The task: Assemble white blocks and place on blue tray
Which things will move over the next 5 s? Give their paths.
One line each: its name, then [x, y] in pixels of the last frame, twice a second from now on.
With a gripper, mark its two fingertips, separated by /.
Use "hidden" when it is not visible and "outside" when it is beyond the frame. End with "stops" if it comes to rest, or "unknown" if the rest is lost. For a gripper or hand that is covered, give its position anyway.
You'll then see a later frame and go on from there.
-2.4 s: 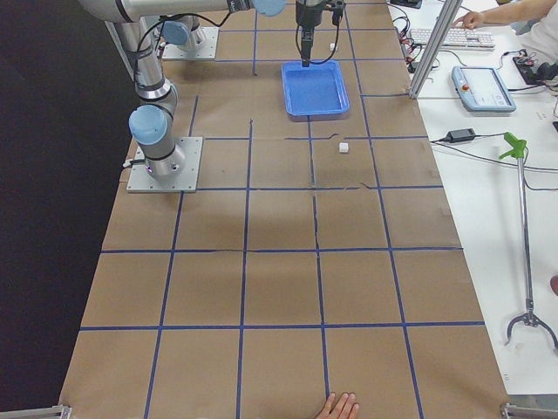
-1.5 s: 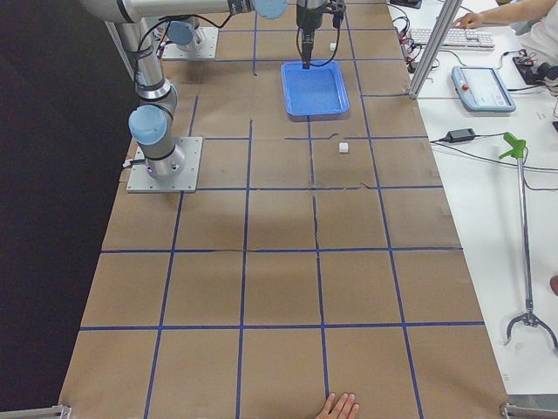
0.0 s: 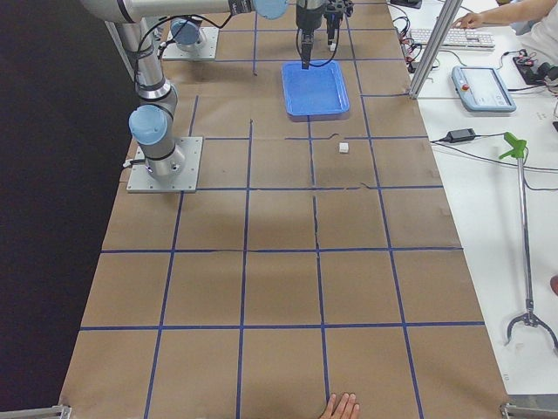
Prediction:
white block: [332, 46] hidden hidden hidden hidden [310, 78] [310, 82] [310, 85] stops
robot's left gripper: [328, 34]/[329, 44] [331, 36]/[332, 47] [332, 42]/[333, 47] [333, 43]/[333, 47] [322, 63]/[318, 67] [313, 77]/[306, 78] [316, 83]/[308, 84] [315, 86]/[306, 87] [319, 64]/[300, 68] [304, 11]/[286, 17] outside
robot's right gripper: [307, 51]/[305, 69] [305, 52]/[311, 69] [305, 64]/[325, 76] [316, 87]/[343, 90] [328, 119]/[353, 119] [336, 136]/[360, 137] [333, 144]/[355, 145] [329, 148]/[351, 149] [330, 147]/[349, 148] [338, 147]/[346, 147] [344, 136]/[353, 136]

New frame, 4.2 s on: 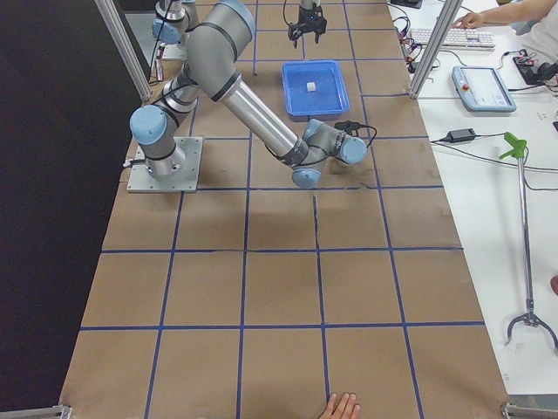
robot's left gripper: [314, 42]/[295, 46] outside/[283, 6] outside outside stops
robot's right gripper: [333, 147]/[349, 148] [340, 146]/[349, 146] [340, 126]/[349, 125] [318, 102]/[327, 101] [313, 86]/[321, 86] [312, 91]/[319, 91] [311, 93]/[319, 94] stops

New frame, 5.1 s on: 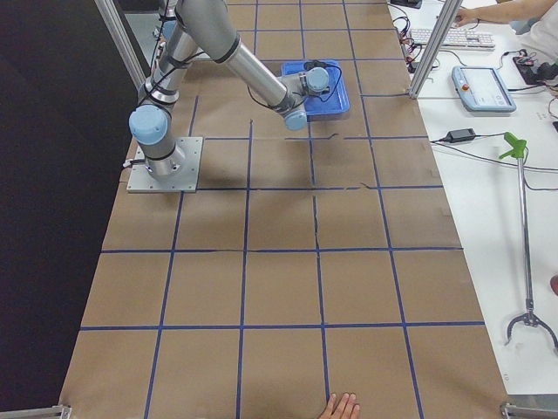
robot's right gripper: [307, 93]/[315, 93] [306, 91]/[313, 92] [306, 91]/[314, 91] [306, 91]/[314, 91] [306, 91]/[314, 91] [305, 91]/[314, 91] [306, 89]/[319, 90] [316, 83]/[336, 88] [318, 86]/[337, 96] [312, 81]/[327, 95] [312, 72]/[318, 88]

